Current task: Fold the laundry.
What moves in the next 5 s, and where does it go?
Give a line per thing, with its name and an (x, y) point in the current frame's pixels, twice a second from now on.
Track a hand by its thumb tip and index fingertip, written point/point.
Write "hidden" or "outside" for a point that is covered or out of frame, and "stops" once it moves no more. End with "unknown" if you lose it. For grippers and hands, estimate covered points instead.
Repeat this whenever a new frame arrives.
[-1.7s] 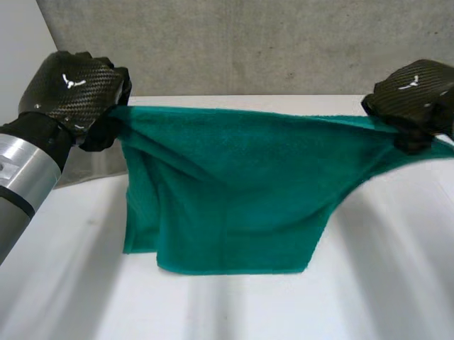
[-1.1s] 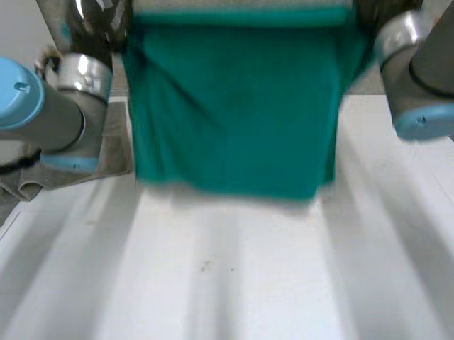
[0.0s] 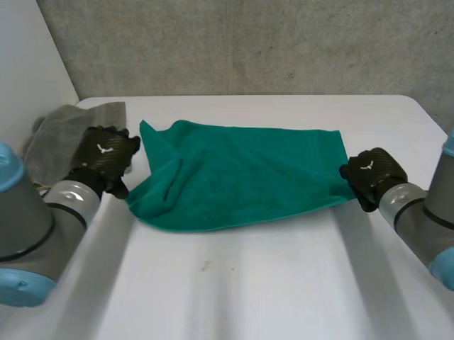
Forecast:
green towel: (239, 176) (242, 175) (244, 173) (250, 194) (255, 219) (252, 204) (283, 208) (313, 212) (311, 211) (271, 215) (272, 218)
left robot hand: (125, 195)/(135, 150) (125, 194)/(135, 159) (125, 192)/(135, 168) (131, 199)/(141, 181) (142, 199)/(152, 182) (150, 164)/(162, 137) (147, 177)/(160, 134) (144, 189)/(159, 132) (140, 194)/(156, 127) (165, 190)/(185, 123) (187, 202)/(210, 135)
right robot hand: (364, 205)/(345, 178) (367, 207)/(350, 181) (371, 208)/(355, 183) (376, 212)/(357, 188) (375, 204)/(354, 182) (350, 159)/(340, 138) outside outside outside (290, 217)/(259, 171) (330, 218)/(313, 176)

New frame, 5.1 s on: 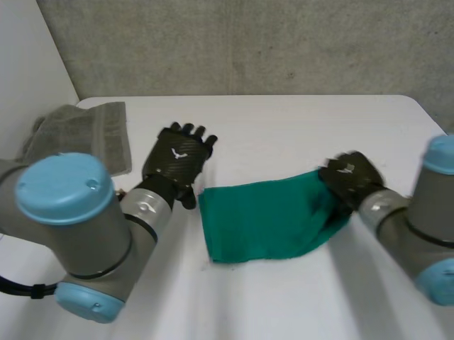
green towel: (273, 218) (253, 222) (237, 225) (237, 225) (233, 224) (240, 208) (342, 165) (419, 149) stops
left robot hand: (190, 205)/(214, 138) (196, 233)/(216, 168) (203, 248)/(222, 183) (211, 209)/(241, 134) (216, 188)/(251, 106) (218, 192)/(253, 112) (220, 197)/(255, 118) (223, 205)/(256, 130) (222, 198)/(255, 120) (115, 181)/(137, 123) (48, 174)/(64, 130)
right robot hand: (336, 216)/(322, 177) (302, 232)/(281, 184) (275, 247)/(251, 192) (282, 260)/(266, 203) (276, 264)/(265, 207) (276, 216)/(265, 178) (372, 162)/(371, 139) (448, 160)/(453, 138) outside outside (309, 202)/(277, 139)

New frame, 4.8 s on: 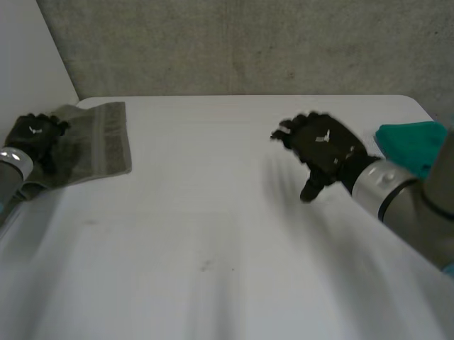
gray towel: (71, 150) (71, 150) (71, 150) (71, 151) (70, 152) (70, 153) (70, 154) (70, 154) (70, 153) (70, 153) (82, 156)
left robot hand: (50, 170)/(67, 125) (45, 179)/(61, 136) (40, 189)/(56, 147) (61, 201)/(80, 157) (189, 226)/(222, 161) (178, 225)/(212, 160) (75, 208)/(101, 156) (43, 172)/(59, 129) (64, 134)/(71, 92) (82, 156)/(96, 95) (56, 212)/(80, 160)
right robot hand: (306, 198)/(274, 135) (313, 208)/(281, 146) (320, 219)/(289, 157) (328, 226)/(297, 166) (338, 222)/(309, 162) (341, 224)/(313, 164) (339, 230)/(310, 170) (339, 233)/(310, 174) (339, 234)/(311, 175) (338, 235)/(310, 176) (337, 239)/(308, 181)

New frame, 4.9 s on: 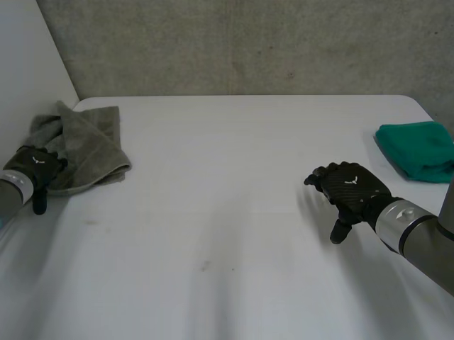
gray towel: (70, 153) (130, 166) (190, 178) (211, 185) (213, 186) (215, 186) (227, 159) (245, 174) (231, 147) (204, 133) (221, 160)
left robot hand: (40, 211)/(65, 163) (124, 215)/(142, 149) (207, 219)/(220, 135) (167, 191)/(185, 126) (136, 195)/(152, 148) (140, 200)/(155, 167) (126, 156)/(135, 135) (128, 105)/(136, 81) (135, 59)/(145, 32) (126, 24)/(135, 4) (106, 71)/(118, 54)
right robot hand: (336, 239)/(306, 182) (340, 236)/(313, 178) (345, 232)/(320, 175) (329, 222)/(304, 165) (268, 250)/(236, 195) (258, 236)/(233, 209) (332, 152)/(328, 132) (378, 190)/(375, 138) (316, 232)/(312, 169) (279, 229)/(277, 199) (354, 166)/(339, 150)

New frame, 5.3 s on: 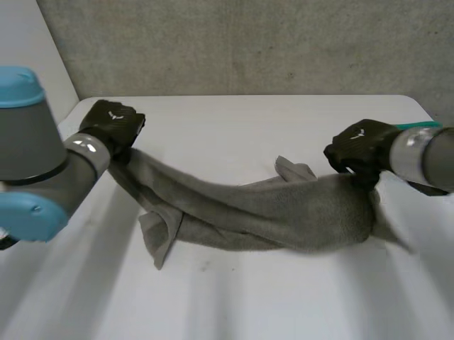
gray towel: (255, 211) (219, 44) (234, 158) (239, 181) (238, 181) (236, 178) (241, 181) (260, 211) (271, 205) stops
left robot hand: (125, 157)/(137, 136) (77, 0)/(84, 0) (112, 151)/(119, 133) (108, 170)/(114, 150) (106, 166)/(111, 146) (105, 166)/(110, 145) (82, 178)/(90, 157) (104, 199)/(118, 176) (143, 167)/(155, 146) (155, 145)/(169, 101) (154, 165)/(167, 106)
right robot hand: (361, 184)/(338, 170) (369, 0)/(355, 0) (326, 196)/(303, 174) (346, 237)/(333, 187) (322, 242)/(315, 190) (311, 227)/(307, 197) (372, 226)/(352, 201) (388, 226)/(363, 205) (387, 203)/(368, 182) (416, 162)/(400, 116) (414, 210)/(400, 170)

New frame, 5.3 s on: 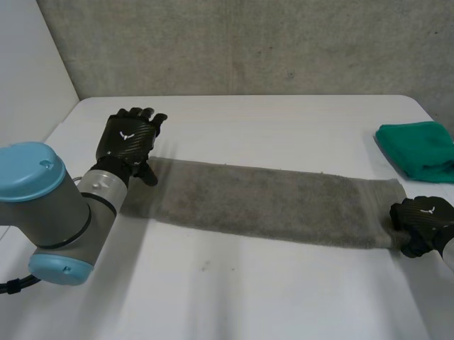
gray towel: (267, 203) (270, 209) (273, 215) (275, 219) (275, 220) (274, 220) (273, 219) (273, 219) (270, 220) (263, 221) (256, 221)
left robot hand: (153, 182)/(164, 116) (157, 180)/(169, 113) (161, 177)/(174, 109) (185, 193)/(203, 128) (214, 212)/(237, 150) (207, 196)/(224, 127) (211, 194)/(228, 123) (210, 207)/(229, 137) (210, 211)/(230, 141) (219, 210)/(239, 140) (228, 209)/(248, 140)
right robot hand: (406, 251)/(395, 222) (350, 243)/(328, 209) (294, 235)/(261, 196) (298, 244)/(267, 202) (344, 251)/(326, 204) (316, 218)/(299, 159) (314, 198)/(302, 137) (287, 212)/(277, 169) (282, 215)/(271, 177) (282, 217)/(270, 170) (282, 220)/(269, 163)

